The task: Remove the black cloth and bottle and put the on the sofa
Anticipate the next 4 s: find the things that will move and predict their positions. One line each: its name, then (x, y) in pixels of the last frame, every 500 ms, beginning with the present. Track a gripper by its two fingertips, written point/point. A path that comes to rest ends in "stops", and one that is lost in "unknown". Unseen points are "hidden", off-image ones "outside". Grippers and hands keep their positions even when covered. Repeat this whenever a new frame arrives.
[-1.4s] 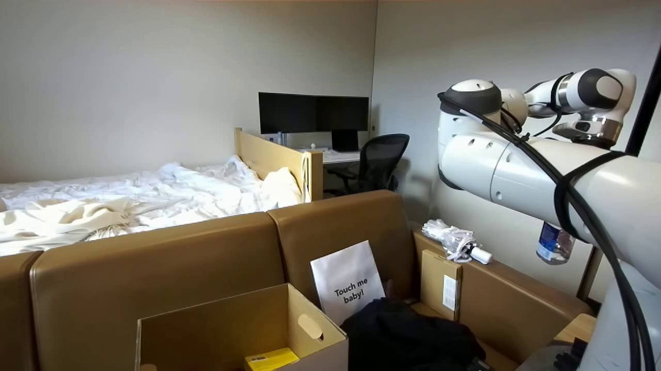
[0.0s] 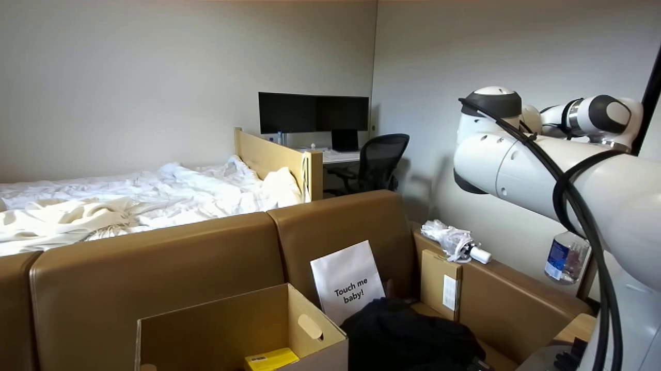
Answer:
clear water bottle with blue label: (567, 255) (564, 257) (570, 266) (578, 277) (582, 283) hidden hidden hidden hidden
gripper: (571, 227)/(586, 231) (566, 228)/(581, 232) (575, 238)/(591, 243) (586, 248)/(602, 253) (581, 246)/(612, 256) (579, 241)/(624, 256) (576, 233)/(621, 246) (556, 208)/(598, 214) (522, 175)/(559, 180)

